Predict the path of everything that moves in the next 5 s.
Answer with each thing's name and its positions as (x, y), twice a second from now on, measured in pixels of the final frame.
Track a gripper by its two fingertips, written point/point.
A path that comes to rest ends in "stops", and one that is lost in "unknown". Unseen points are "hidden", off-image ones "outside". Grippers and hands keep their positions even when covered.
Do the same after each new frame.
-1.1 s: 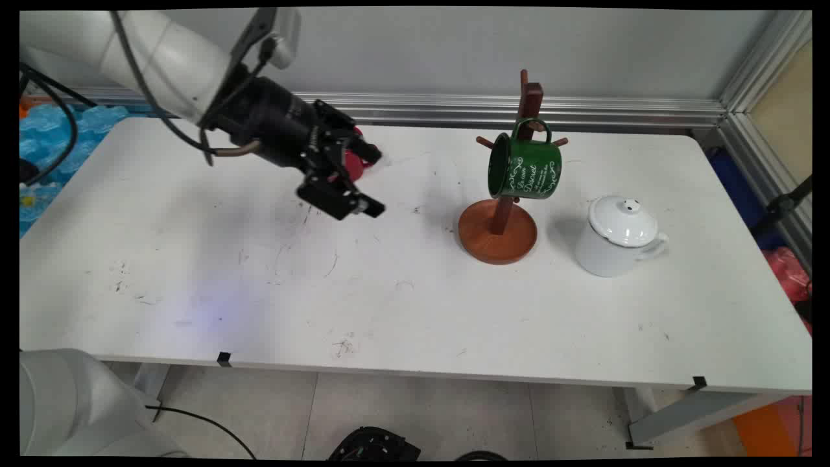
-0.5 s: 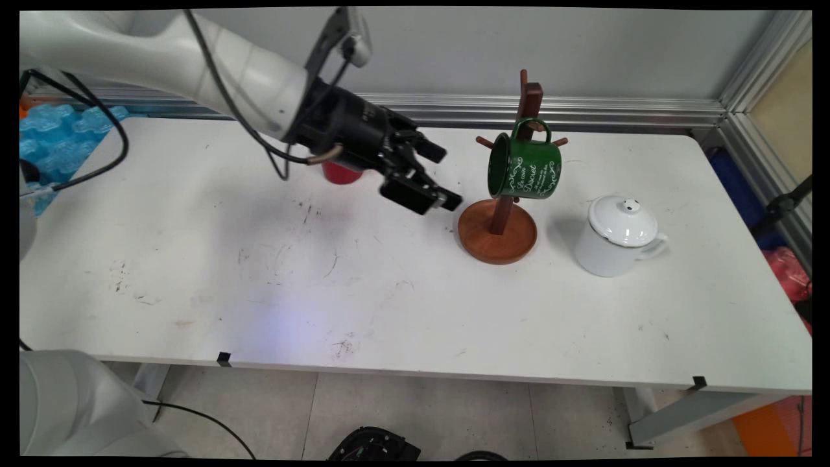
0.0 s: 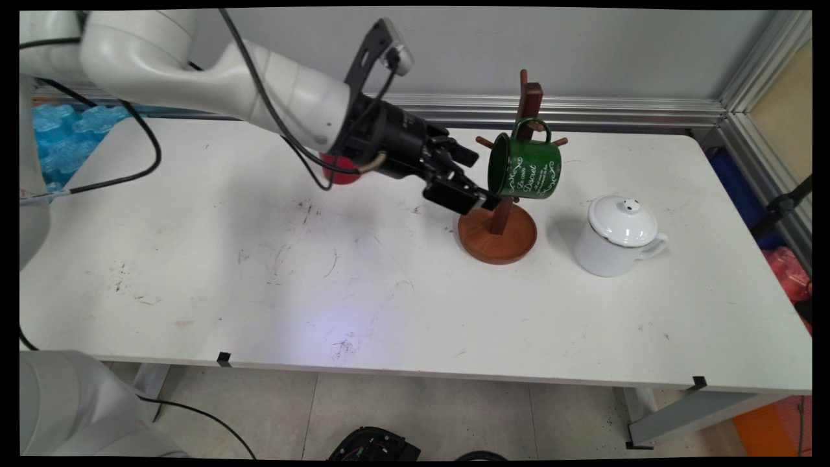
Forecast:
green mug with white lettering: (525, 165) (525, 165) (528, 165) (529, 165) (533, 167) (542, 173) (550, 179) (537, 187) (501, 194) (455, 197) (406, 198)
black robot gripper: (495, 204)/(476, 158) (525, 201)/(505, 159) (539, 192)/(527, 165) (536, 187)/(533, 179) (539, 189)/(536, 181) (548, 197)/(544, 188) (556, 205)/(552, 196) (540, 214)/(537, 205) (500, 222)/(498, 213) (451, 224)/(449, 215) (399, 223)/(398, 215)

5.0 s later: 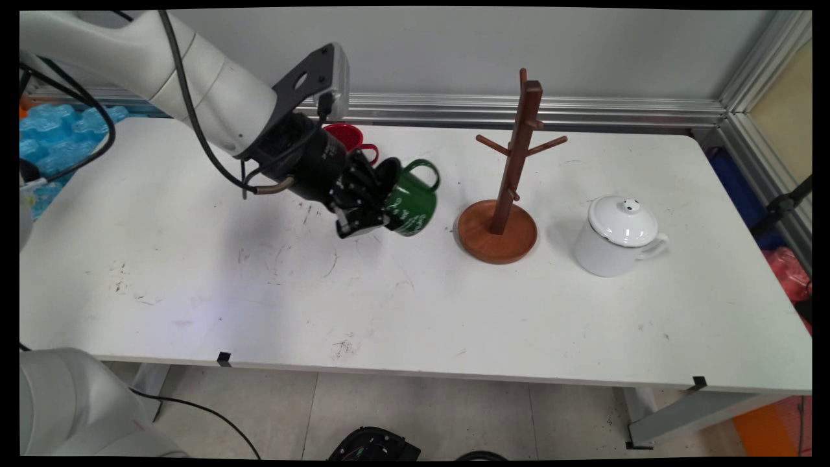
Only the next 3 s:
green mug with white lettering: (406, 198) (372, 205) (347, 218) (336, 231) (335, 240) (340, 248) (342, 249)
black robot gripper: (399, 223)/(398, 215) (366, 229)/(366, 222) (342, 242)/(342, 234) (332, 255)/(332, 247) (333, 262)/(333, 254) (341, 269)/(339, 260) (351, 283)/(344, 245)

